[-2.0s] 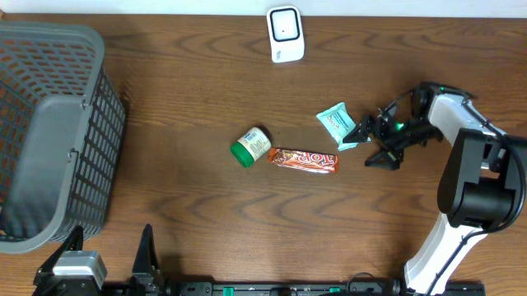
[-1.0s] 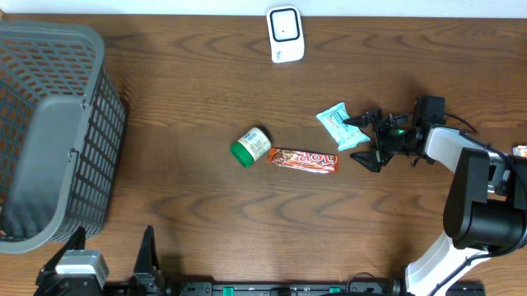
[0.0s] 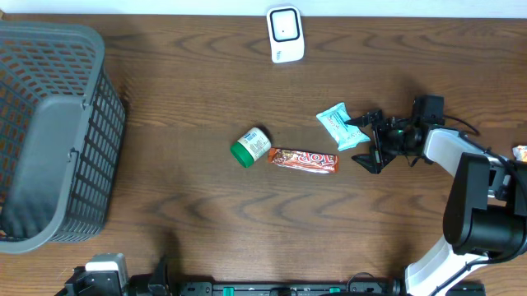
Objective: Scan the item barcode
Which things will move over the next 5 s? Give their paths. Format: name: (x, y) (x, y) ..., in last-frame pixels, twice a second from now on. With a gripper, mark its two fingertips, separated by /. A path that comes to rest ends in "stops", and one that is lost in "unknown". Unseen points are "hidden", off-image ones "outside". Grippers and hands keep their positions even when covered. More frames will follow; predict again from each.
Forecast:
light blue wipes packet: (343, 126) (340, 126) (342, 128) (348, 138) (351, 144) (351, 144) (351, 144) (351, 144) (353, 140) (357, 133) (359, 126)
robot's right gripper: (348, 126)/(356, 160) (345, 113)/(359, 140) (367, 129)/(367, 129) (388, 130)/(388, 130) (375, 141)/(408, 163) (348, 154)/(387, 158) (355, 149)/(385, 172) (346, 154)/(366, 178) (351, 139)/(369, 168) (363, 148)/(363, 148) (377, 120)/(378, 120)

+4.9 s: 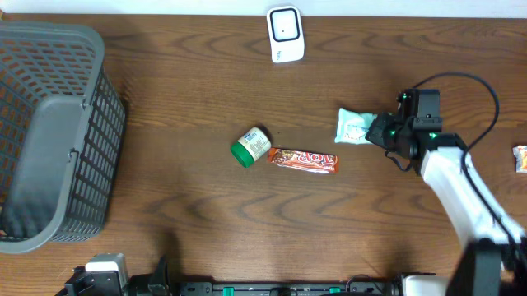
light blue wipes packet: (360, 127) (354, 123) (319, 145) (293, 163) (290, 166) (288, 171) (287, 176) stops
orange-red candy bar: (303, 160) (303, 160) (298, 168) (295, 173) (295, 173) (295, 173) hidden hidden (295, 173) stops
robot's right gripper: (376, 125)/(376, 125) (369, 114)/(369, 114) (297, 160)/(300, 158) (269, 195)/(283, 183) (297, 137)/(297, 137) (286, 174)/(286, 174) (275, 189)/(275, 189) (286, 192)/(286, 192) (278, 185)/(281, 184) (288, 158)/(323, 151) (298, 151)/(326, 148)

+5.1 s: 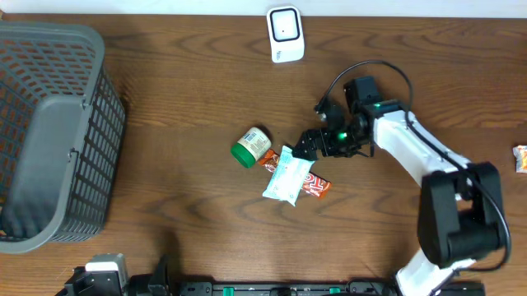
light blue wipes packet: (287, 176) (287, 176) (284, 179) (280, 183) (277, 185) (284, 178) (308, 161) stops
orange-red candy bar: (295, 173) (295, 173) (293, 175) (292, 176) (291, 178) (293, 176) (305, 170) stops
robot's right gripper: (295, 153)/(322, 150) (287, 160)/(312, 157) (284, 163)/(302, 160) (285, 168)/(299, 165) (290, 170)/(290, 170) (300, 161)/(300, 161) (316, 146)/(333, 151) (320, 154)/(345, 167) (322, 147)/(343, 173) (315, 151)/(324, 183) (311, 154)/(318, 173)

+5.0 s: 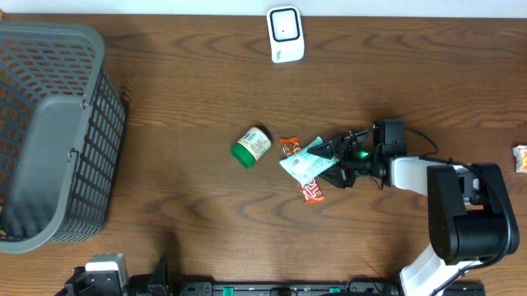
light blue wipes packet: (309, 161) (319, 149) (330, 136) (338, 131) (334, 139) (326, 105) (310, 76) hidden (280, 43) (285, 25) (263, 34)
robot's right gripper: (311, 154)/(318, 173) (320, 150)/(320, 151) (333, 133)/(333, 133) (345, 130)/(345, 130) (342, 136)/(342, 136) (330, 99)/(330, 99) (311, 73)/(311, 73) (291, 66)/(291, 66) (275, 39)/(276, 39) (281, 19)/(281, 19) (270, 28)/(271, 28)

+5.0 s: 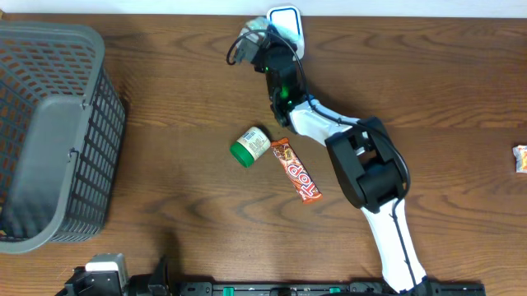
light blue wipes packet: (263, 34) (272, 34) (271, 32) (268, 27) (273, 30) (276, 40) hidden hidden hidden (483, 148) (487, 150)
robot's right gripper: (270, 28)/(271, 28) (270, 30)/(270, 30) (271, 32)/(271, 32) (266, 25)/(266, 25) (270, 31)/(270, 31) (278, 42)/(278, 42) (364, 46)/(364, 46) (480, 85)/(481, 85) (516, 128)/(517, 128) (484, 129)/(506, 159) outside

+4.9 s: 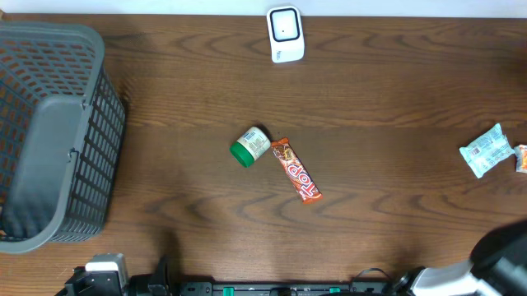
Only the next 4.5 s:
orange-red candy bar: (296, 171) (296, 171) (296, 171) (296, 171) (301, 169) (313, 164) (325, 158) (346, 142) (352, 133) (331, 122)
robot's right gripper: outside (350, 88)/(384, 92) (293, 155)/(316, 152) (284, 150)/(303, 144) (278, 160)/(292, 153) (286, 159)/(286, 159) (310, 142)/(310, 142) (349, 124)/(349, 124) (352, 119)/(352, 119) (319, 109)/(319, 109)

